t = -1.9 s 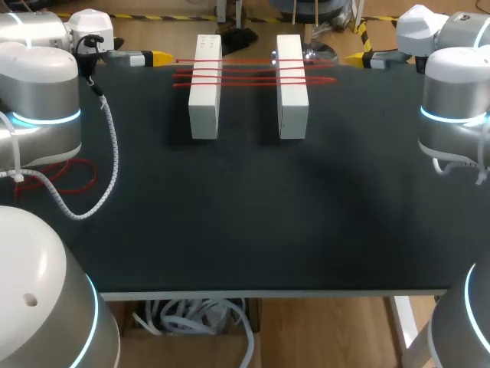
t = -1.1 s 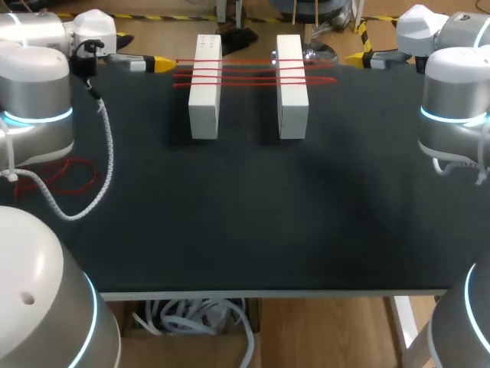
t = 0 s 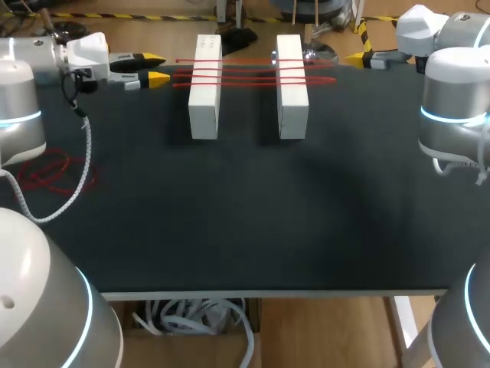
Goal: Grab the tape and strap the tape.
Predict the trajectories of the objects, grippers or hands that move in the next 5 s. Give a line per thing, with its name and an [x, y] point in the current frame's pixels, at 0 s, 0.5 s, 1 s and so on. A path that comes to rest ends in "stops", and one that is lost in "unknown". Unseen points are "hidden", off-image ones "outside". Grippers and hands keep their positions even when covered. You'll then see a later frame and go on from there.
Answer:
robot's left gripper: [161, 68] [163, 76] [166, 79] [169, 81] [171, 84] [172, 85] [172, 86] [171, 85] [171, 84] [175, 77] [175, 66]

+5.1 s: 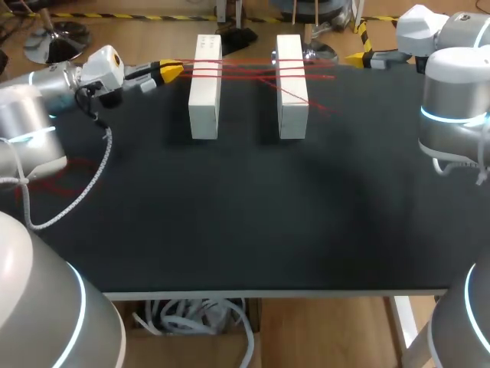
red cord: [258, 77] [261, 62] [264, 46] [264, 36] [263, 41] [269, 47] [275, 48] [277, 46] [278, 43] [276, 46] [276, 50]
robot's left gripper: [177, 66] [179, 62] [175, 55] [172, 52] [170, 52] [173, 53] [181, 52] stops
robot's right gripper: [370, 41] [371, 41] [371, 41] [371, 41] [371, 41] [370, 41] [371, 41] [371, 41] [383, 34] [393, 38] [386, 42]

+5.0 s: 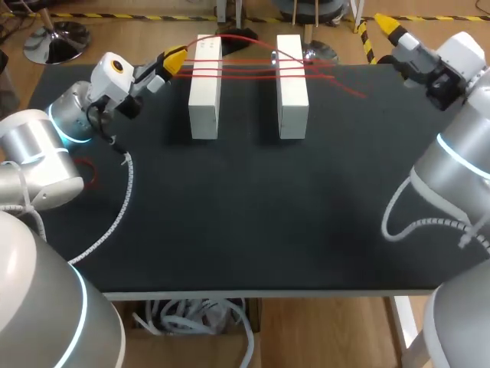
robot's right gripper: [386, 42] [377, 51] [366, 68] [352, 80] [340, 79] [338, 78] [338, 77] [340, 75] [340, 71] [345, 68] [351, 62]

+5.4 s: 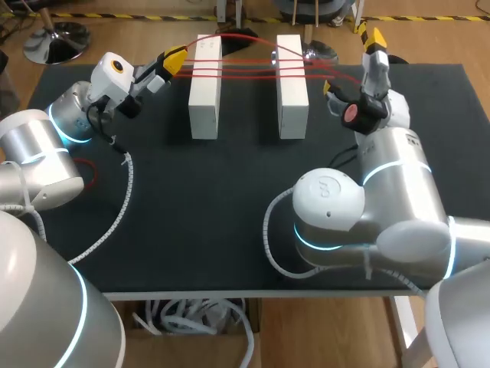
red cord: [276, 46] [277, 44] [277, 44] [278, 41] [278, 41] [279, 36] [280, 33] [281, 33] [281, 33] [277, 32] [273, 41]
robot's left gripper: [181, 52] [181, 52] [181, 52] [181, 52] [181, 52] [181, 52] [181, 52] [181, 52] [181, 52] [177, 39] [168, 25]

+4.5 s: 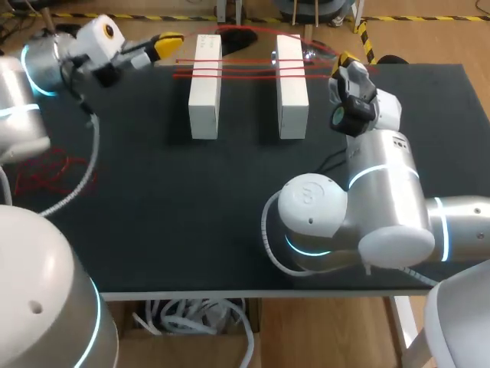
red cord: [277, 32] [273, 41] [274, 52] [275, 64] [278, 73] [279, 78] [279, 79] [279, 79] [279, 80] [281, 78] [287, 74]
robot's left gripper: [177, 39] [168, 25] [176, 23] [187, 22] [208, 24] [209, 30] [213, 32] stops
robot's right gripper: [344, 59] [344, 59] [344, 59] [344, 59] [344, 59] [344, 59] [344, 59] [344, 59] [344, 59] [342, 52] [344, 30]

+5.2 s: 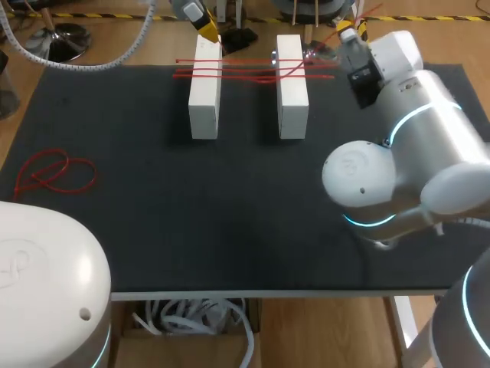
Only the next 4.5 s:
red cord: [291, 71] [290, 72] [289, 72] [290, 71] [292, 67] [291, 62] [288, 59] [285, 53] [278, 44] [271, 39]
robot's right gripper: [343, 29] [335, 23] [334, 12] [333, 12] [335, 10] outside outside outside outside outside

